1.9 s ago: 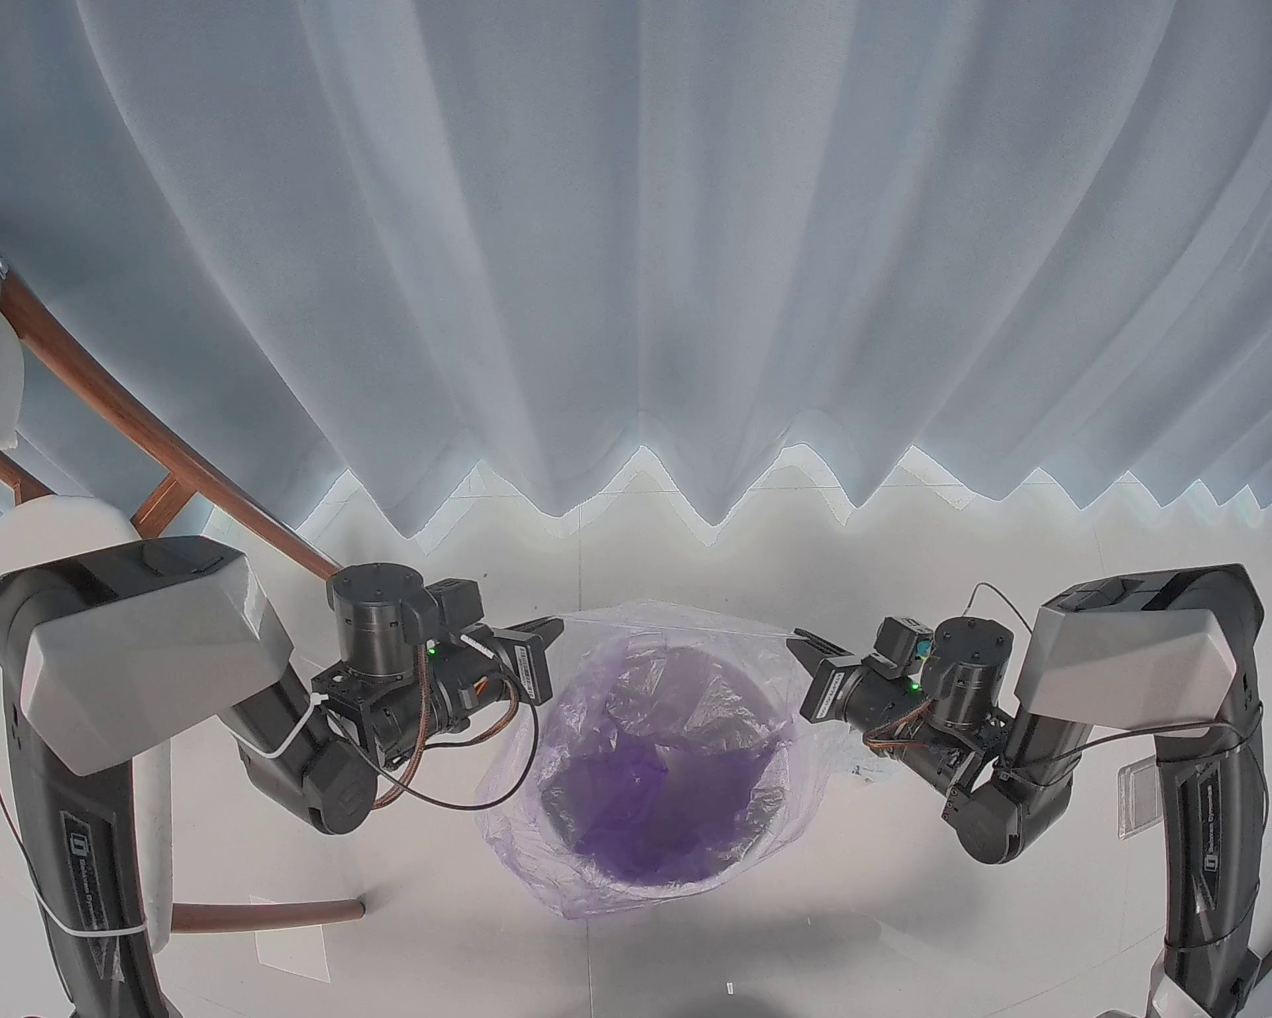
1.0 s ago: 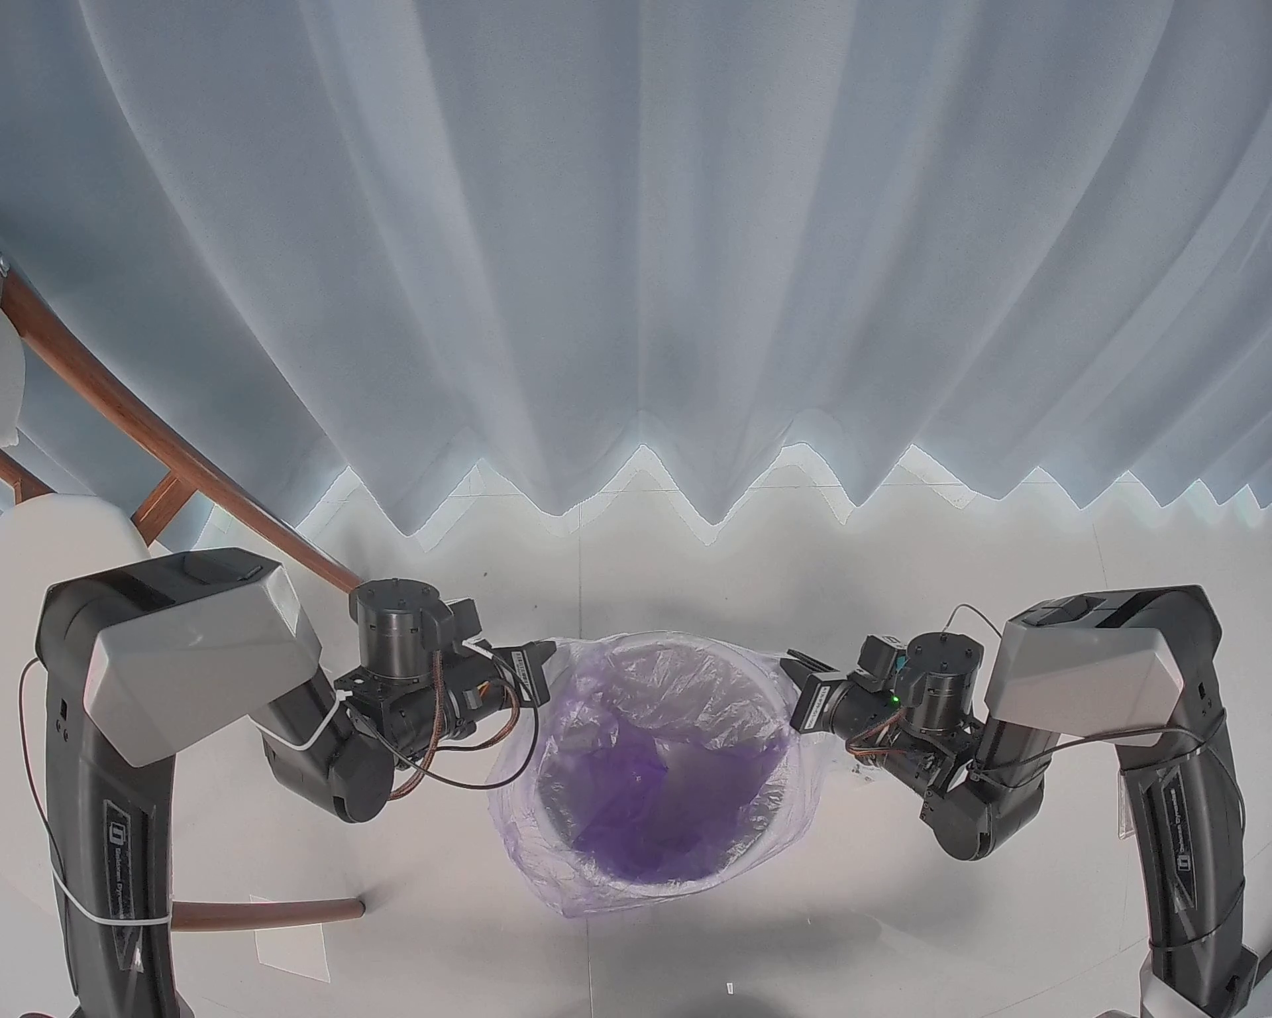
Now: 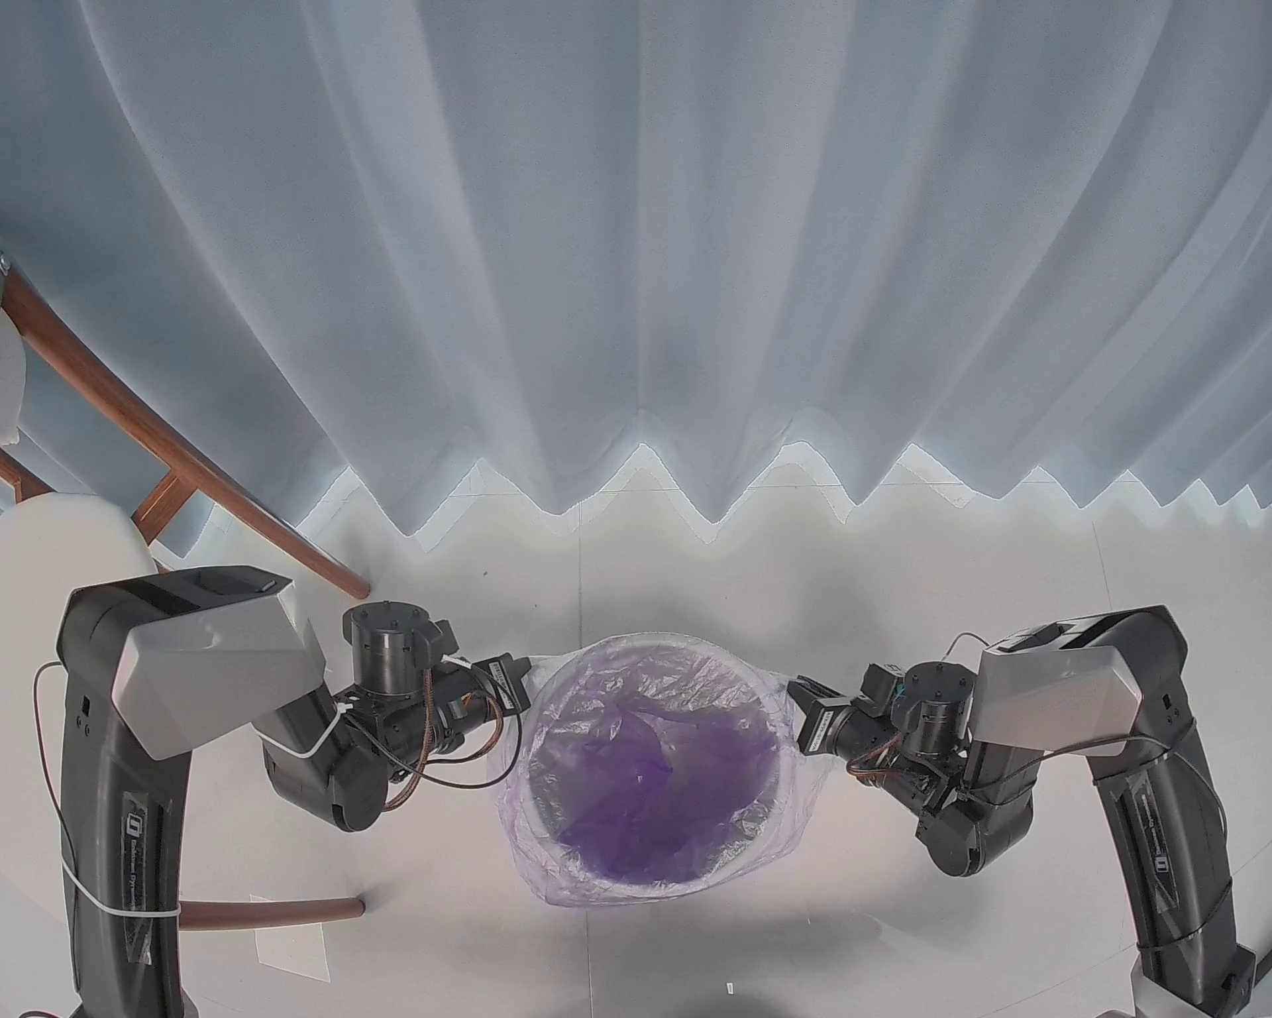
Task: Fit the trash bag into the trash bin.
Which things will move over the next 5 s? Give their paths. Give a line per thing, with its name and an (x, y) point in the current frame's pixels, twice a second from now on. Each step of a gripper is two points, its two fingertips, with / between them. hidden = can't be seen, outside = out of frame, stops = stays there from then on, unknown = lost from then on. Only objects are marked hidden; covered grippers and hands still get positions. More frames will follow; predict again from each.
purple trash bag: (654, 767) (654, 767) (654, 767) (652, 767) (649, 766) (648, 766) (648, 766) (647, 756) (643, 685) (642, 651) (642, 645)
round trash bin: (652, 763) (652, 763) (652, 763) (652, 763) (652, 763) (652, 763) (652, 763) (652, 754) (650, 680) (648, 643) (648, 637)
robot's left gripper: (523, 665)/(526, 664) (484, 673)/(550, 652) (433, 717)/(503, 690) (434, 786)/(517, 780) (462, 806)/(485, 805) (459, 805)/(463, 804) (456, 807)/(460, 807) (450, 783)/(454, 783) (435, 834)/(439, 834) (480, 782)/(505, 774) (471, 791)/(546, 765)
robot's right gripper: (791, 691)/(798, 690) (787, 685)/(852, 693) (861, 693)/(926, 706) (884, 714)/(952, 727) (877, 721)/(946, 732) (887, 730)/(956, 742) (893, 738)/(962, 748) (900, 740)/(968, 750) (900, 752)/(969, 761) (889, 772)/(961, 777) (892, 767)/(963, 774)

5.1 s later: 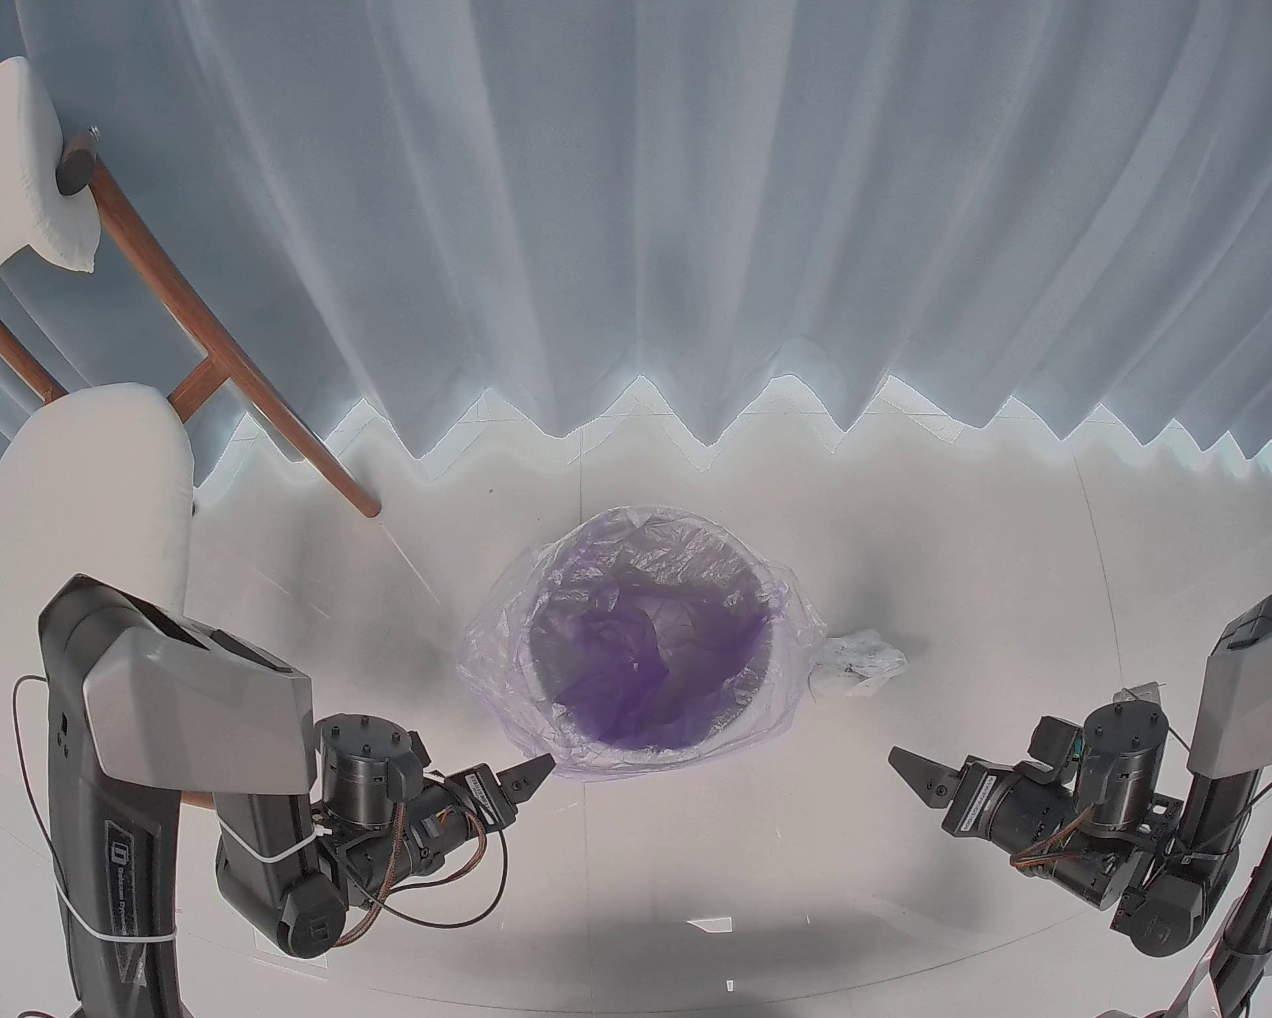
robot's left gripper: (472, 790)/(547, 764) (478, 775)/(550, 747) (485, 772)/(556, 744) (488, 776)/(560, 750) (485, 775)/(557, 749) (487, 767)/(562, 745) (486, 761)/(563, 749) (481, 734)/(559, 719) (466, 735)/(545, 726) (463, 775)/(547, 772) (443, 768)/(533, 770)
robot's right gripper: (894, 764)/(966, 773) (883, 768)/(957, 779) (860, 769)/(935, 780) (785, 736)/(862, 746) (777, 722)/(850, 734) (765, 721)/(838, 732) (760, 719)/(833, 728) (761, 706)/(833, 717) (769, 715)/(841, 726) (793, 752)/(869, 762) (757, 837)/(838, 831)

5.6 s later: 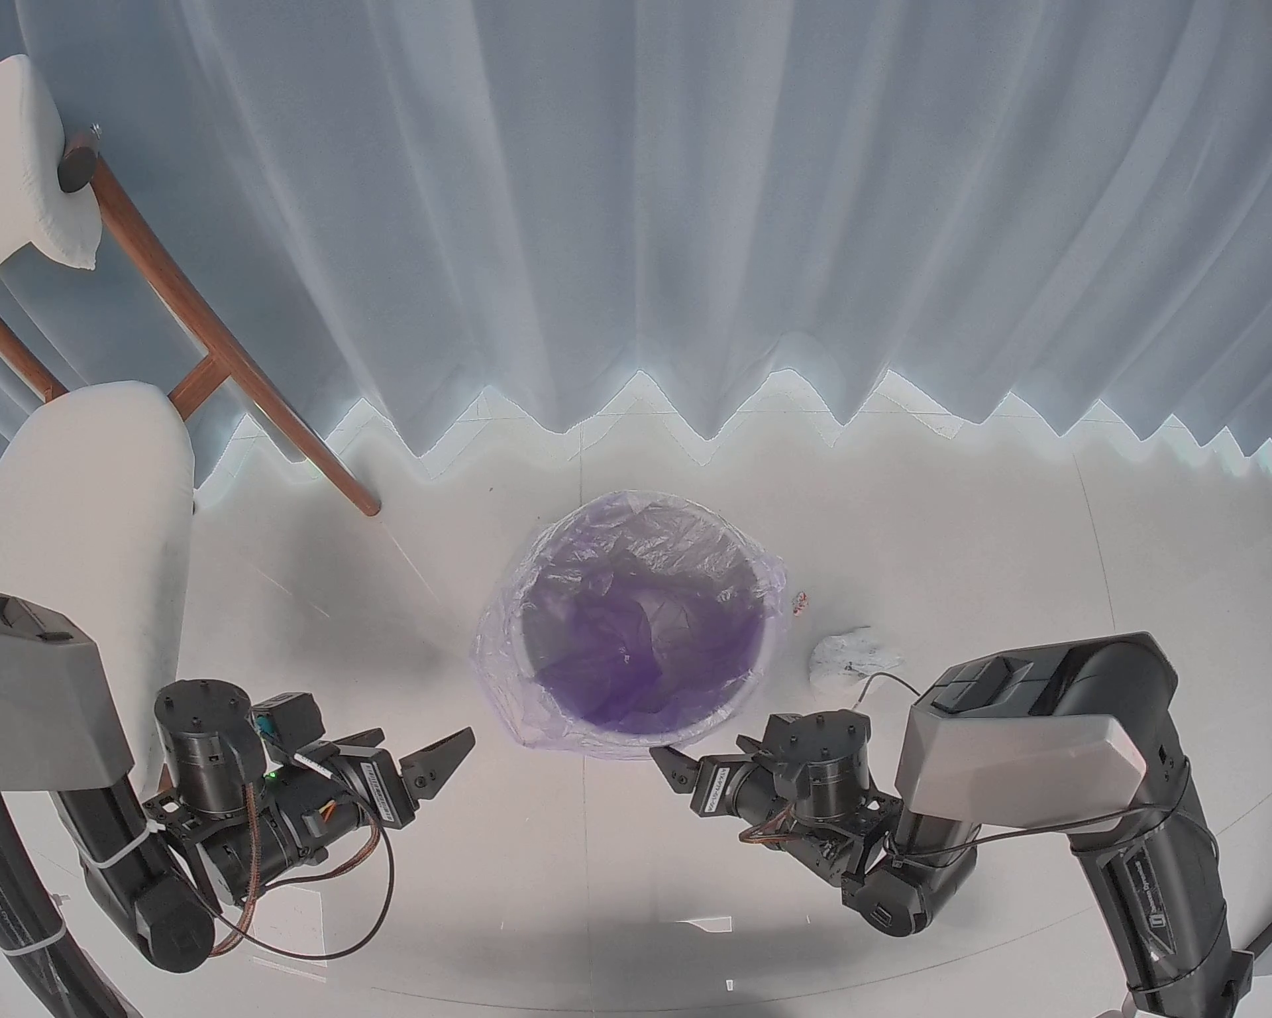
purple trash bag: (634, 626) (634, 622) (634, 606) (634, 608) (634, 613) (636, 639) (638, 670) (640, 702) (655, 727) (674, 752) (696, 787)
round trash bin: (642, 620) (644, 618) (642, 602) (642, 602) (644, 602) (644, 629) (645, 663) (646, 697) (664, 725) (687, 751) (712, 785)
robot's left gripper: (382, 738)/(468, 740) (371, 725)/(457, 727) (353, 716)/(439, 715) (333, 727)/(419, 726) (318, 703)/(402, 699) (320, 675)/(403, 698) (292, 658)/(382, 673) (283, 657)/(378, 666) (265, 654)/(358, 657) (255, 648)/(348, 649) (305, 708)/(380, 688)
robot's right gripper: (656, 749)/(738, 748) (670, 747)/(750, 750) (665, 729)/(744, 743) (688, 729)/(766, 759) (685, 750)/(776, 780) (832, 739)/(916, 766) (803, 719)/(894, 729) (732, 730)/(826, 732) (723, 732)/(791, 735) (775, 730)/(787, 730) (805, 738)/(816, 735)

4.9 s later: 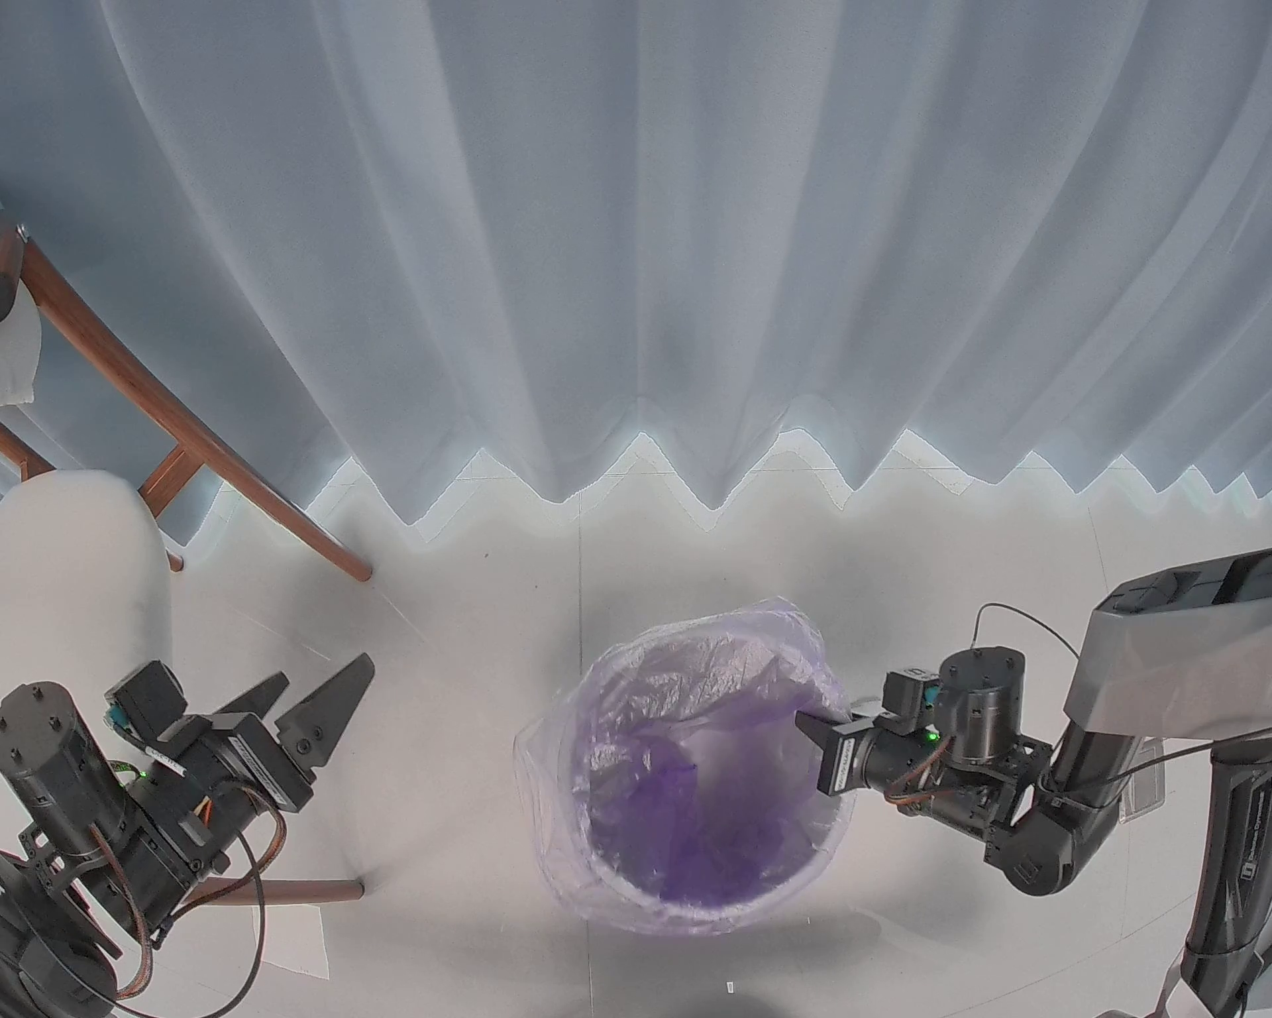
purple trash bag: (690, 771) (711, 817) (713, 816) (714, 808) (718, 804) (718, 801) (713, 801) (708, 794) (683, 758) (658, 722) (646, 728)
round trash bin: (706, 771) (725, 814) (729, 814) (728, 806) (730, 802) (730, 797) (723, 794) (715, 790) (690, 751) (666, 712) (648, 722)
robot's left gripper: (287, 683)/(367, 669) (360, 795)/(423, 764) (429, 815)/(490, 775) (510, 832)/(552, 762) (553, 819)/(596, 751) (570, 795)/(572, 791) (525, 776)/(526, 773) (500, 822)/(539, 772) (417, 804)/(461, 733) (385, 744)/(409, 664) (377, 727)/(391, 643)
robot's right gripper: (798, 725)/(809, 722) (818, 757)/(827, 754) (818, 752)/(827, 748) (818, 745)/(827, 741) (818, 743)/(827, 739) (820, 739)/(830, 735) (817, 736)/(827, 733) (817, 734)/(826, 732) (822, 710)/(832, 709) (765, 683)/(776, 684) (726, 689)/(801, 699)

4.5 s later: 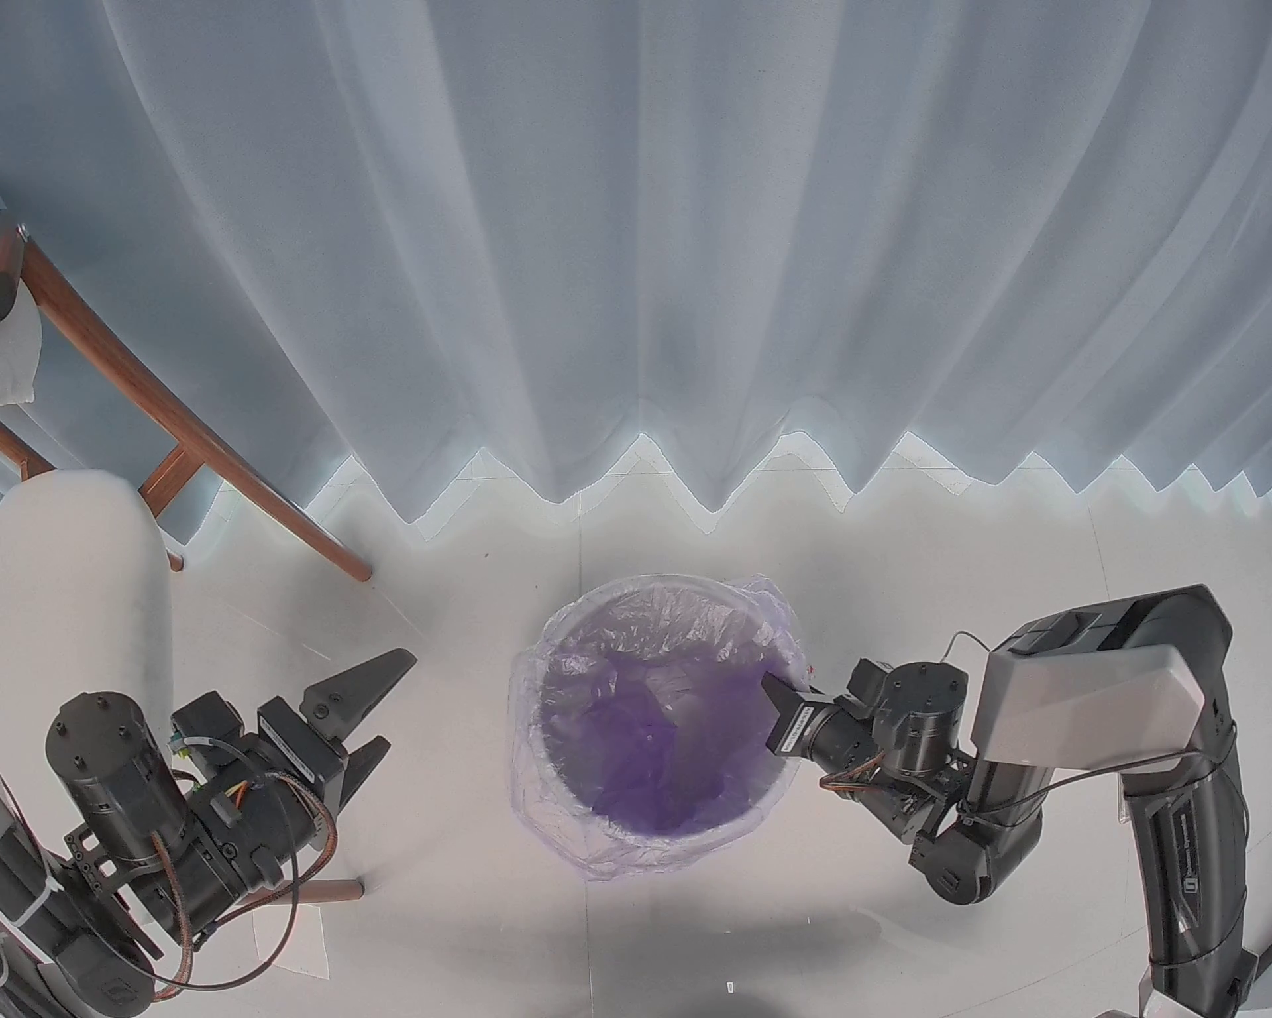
purple trash bag: (658, 722) (646, 728) (646, 711) (645, 653) (644, 600) (644, 592) stops
round trash bin: (666, 712) (648, 722) (649, 703) (649, 640) (648, 581) (648, 572) stops
robot's left gripper: (385, 744)/(409, 664) (377, 727)/(391, 643) (389, 792)/(418, 720) (442, 890)/(494, 849) (460, 874)/(537, 852) (467, 830)/(540, 800) (490, 761)/(555, 725) (497, 747)/(562, 710) (503, 732)/(569, 696) (505, 734)/(574, 701) (500, 739)/(569, 707)
robot's right gripper: (765, 683)/(776, 684) (726, 689)/(801, 699) (770, 720)/(850, 726) (811, 758)/(896, 763) (772, 788)/(860, 790) (682, 777)/(770, 784) (693, 736)/(773, 751) (685, 720)/(763, 737) (686, 699)/(762, 717) (678, 696)/(756, 711) (671, 704)/(748, 718)

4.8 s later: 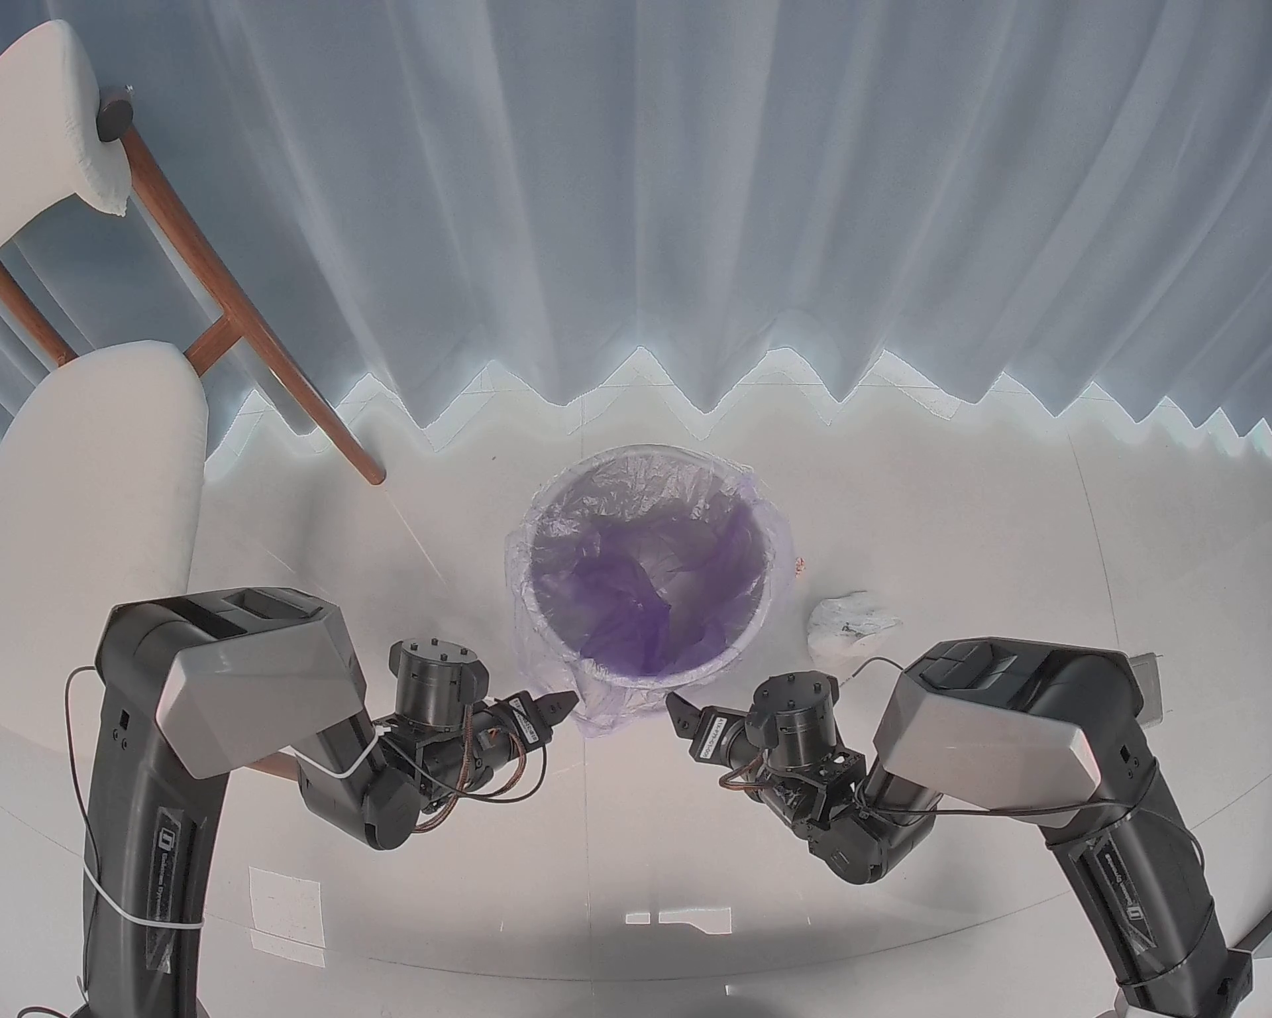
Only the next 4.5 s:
purple trash bag: (648, 587) (650, 585) (649, 585) (646, 586) (644, 589) (644, 589) (644, 589) (647, 593) (661, 615) (670, 628)
round trash bin: (648, 569) (648, 569) (648, 569) (648, 569) (648, 569) (648, 569) (648, 569) (650, 574) (660, 600) (666, 616)
robot's left gripper: (503, 734)/(572, 701) (494, 745)/(563, 715) (481, 755)/(551, 726) (488, 735)/(560, 706) (456, 724)/(533, 694) (398, 668)/(472, 636) (473, 634)/(558, 600) (543, 658)/(622, 631) (564, 639)/(574, 637) (553, 566)/(563, 568)
robot's right gripper: (673, 701)/(750, 715) (674, 705)/(752, 721) (693, 708)/(768, 735) (724, 718)/(798, 749) (790, 733)/(862, 765) (836, 740)/(909, 766) (830, 771)/(907, 799) (819, 786)/(899, 813) (813, 794)/(894, 819) (811, 802)/(893, 825)

